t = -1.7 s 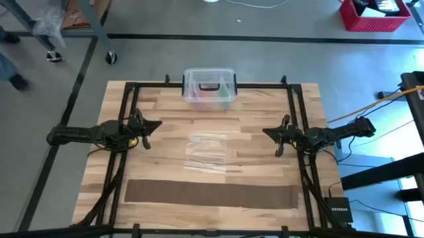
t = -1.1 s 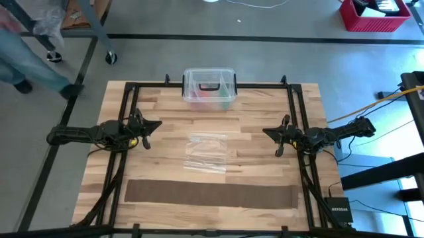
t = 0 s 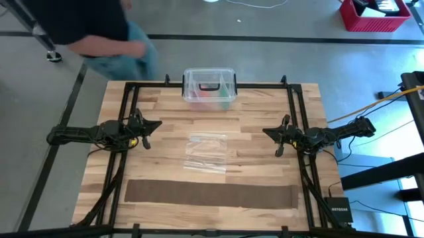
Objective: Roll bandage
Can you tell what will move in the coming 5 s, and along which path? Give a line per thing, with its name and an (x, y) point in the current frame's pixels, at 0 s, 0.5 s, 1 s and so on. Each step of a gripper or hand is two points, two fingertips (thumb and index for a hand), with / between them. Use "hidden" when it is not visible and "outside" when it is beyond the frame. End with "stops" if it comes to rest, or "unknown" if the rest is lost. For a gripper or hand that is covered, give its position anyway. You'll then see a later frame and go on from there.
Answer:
human hand on the left: (145, 46)/(143, 55) (199, 57)/(197, 64) (277, 61)/(274, 68) (371, 60)/(366, 67) outside outside outside outside outside outside outside
robot's left gripper: (163, 123)/(163, 123) (163, 123)/(163, 123) (163, 123)/(163, 123) (163, 123)/(163, 123) (163, 123)/(163, 123) (163, 123)/(163, 123) (163, 123)/(163, 123) (161, 120)/(161, 120) (165, 113)/(165, 113) (180, 122)/(180, 122) (179, 124)/(179, 124)
robot's right gripper: (262, 131)/(263, 130) (262, 131)/(263, 130) (262, 131)/(263, 130) (262, 131)/(263, 130) (262, 131)/(263, 130) (262, 131)/(263, 130) (262, 131)/(263, 130) (263, 130)/(263, 129) (267, 124)/(267, 124) (253, 146)/(253, 145) (274, 185)/(274, 185)

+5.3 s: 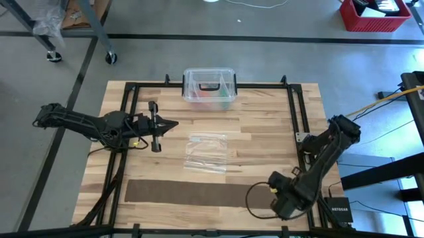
brown bandage: (211, 194) (211, 194) (211, 194) (211, 194) (210, 194) (209, 194) (199, 193) (192, 193) (190, 192) stops
robot's left gripper: (179, 124)/(179, 124) (179, 124)/(179, 124) (179, 124)/(179, 124) (179, 125)/(179, 125) (180, 125)/(180, 125) (180, 125)/(180, 125) (198, 138)/(198, 138) (225, 159)/(224, 160) (236, 169)/(234, 177) stops
robot's right gripper: (284, 192)/(286, 189) (291, 200)/(297, 193) (292, 199)/(299, 194) (285, 196)/(292, 191) (286, 192)/(291, 187) (285, 191)/(287, 187) (258, 183)/(258, 180) (242, 178)/(242, 175) (241, 177)/(241, 173) (242, 178)/(242, 175) (238, 176)/(238, 173)

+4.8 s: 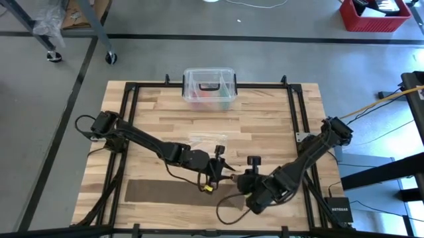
brown bandage: (188, 192) (187, 192) (187, 192) (193, 189) (198, 187) (198, 185) (198, 184) (198, 183) (198, 183) (199, 183) (202, 182)
robot's left gripper: (235, 171)/(233, 177) (234, 172)/(232, 176) (234, 171)/(234, 171) (226, 159)/(226, 159) (224, 162)/(224, 162) (220, 153)/(220, 153) (220, 153)/(220, 153) (220, 153)/(220, 154) (220, 154)/(220, 154) (220, 153)/(220, 153) (217, 162)/(217, 162)
robot's right gripper: (238, 178)/(239, 175) (236, 177)/(236, 173) (241, 180)/(242, 174) (256, 186)/(257, 177) (254, 184)/(257, 176) (239, 184)/(241, 176) (236, 186)/(238, 179) (233, 185)/(236, 179) (234, 191)/(236, 185) (229, 180)/(231, 175) (226, 187)/(226, 187)

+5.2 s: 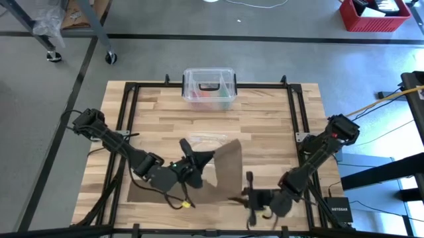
brown bandage: (203, 182) (212, 185) (220, 188) (235, 188) (234, 185) (233, 188) (232, 192) (230, 190) (228, 184) (225, 179) (225, 174)
robot's left gripper: (214, 152)/(214, 152) (215, 150)/(215, 151) (217, 156)/(217, 156) (219, 160)/(219, 160) (218, 157)/(218, 157) (217, 161)/(217, 161) (218, 164)/(218, 164) (210, 156)/(210, 156) (205, 152)/(205, 152) (205, 148)/(205, 148) (203, 134)/(203, 134)
robot's right gripper: (228, 198)/(228, 198) (234, 205)/(234, 205) (240, 192)/(240, 192) (252, 196)/(252, 195) (246, 194)/(246, 194) (257, 199)/(257, 191) (252, 192)/(253, 182) (243, 195)/(242, 184) (232, 189)/(230, 177) (226, 160)/(226, 149) (228, 150)/(230, 141)

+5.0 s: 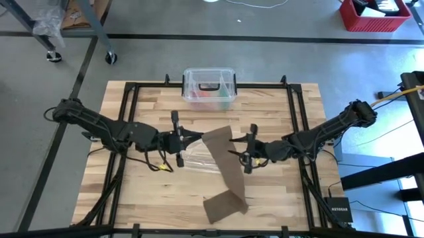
brown bandage: (225, 174) (225, 173) (225, 175) (226, 175) (226, 174) (226, 174) (227, 173) (228, 172) (230, 172) (234, 169) (240, 174)
robot's left gripper: (203, 134)/(203, 134) (203, 134)/(203, 134) (202, 138)/(202, 139) (203, 137)/(203, 137) (203, 136)/(203, 136) (203, 136)/(203, 137) (204, 136)/(204, 136) (206, 136)/(206, 136) (207, 135)/(207, 135) (214, 126)/(214, 126) (222, 130)/(222, 130)
robot's right gripper: (228, 150)/(230, 141) (228, 151)/(230, 142) (228, 151)/(230, 142) (228, 151)/(230, 141) (228, 151)/(230, 142) (228, 151)/(230, 141) (230, 160)/(230, 150) (238, 161)/(238, 152) (234, 168)/(234, 163) (239, 187)/(239, 187) (245, 194)/(245, 194)

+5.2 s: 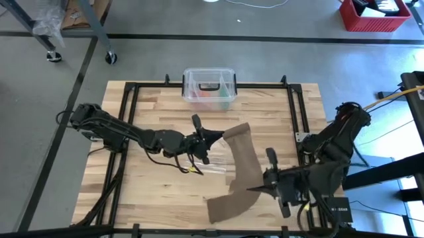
brown bandage: (242, 176) (247, 158) (252, 140) (243, 126) (233, 120) (233, 131) (236, 141) (238, 151) stops
human hand on the left: outside outside outside outside outside outside outside (89, 65)/(88, 71) (144, 46)/(141, 53) (199, 28)/(195, 35) outside
robot's left gripper: (224, 133)/(224, 133) (226, 142)/(226, 142) (225, 142)/(225, 142) (225, 151)/(225, 151) (224, 150)/(224, 150) (225, 146)/(225, 146) (225, 145)/(225, 145) (224, 146)/(224, 146) (225, 146)/(225, 146) (225, 150)/(225, 150) (225, 150)/(225, 150)
robot's right gripper: (247, 190)/(247, 189) (248, 155)/(248, 155) (265, 124)/(265, 123) (241, 82)/(241, 81) (212, 75)/(214, 70) (220, 103)/(226, 91) (229, 118)/(233, 107) (257, 144)/(259, 130) (258, 160)/(260, 148) (248, 166)/(250, 153) (246, 164)/(246, 159)

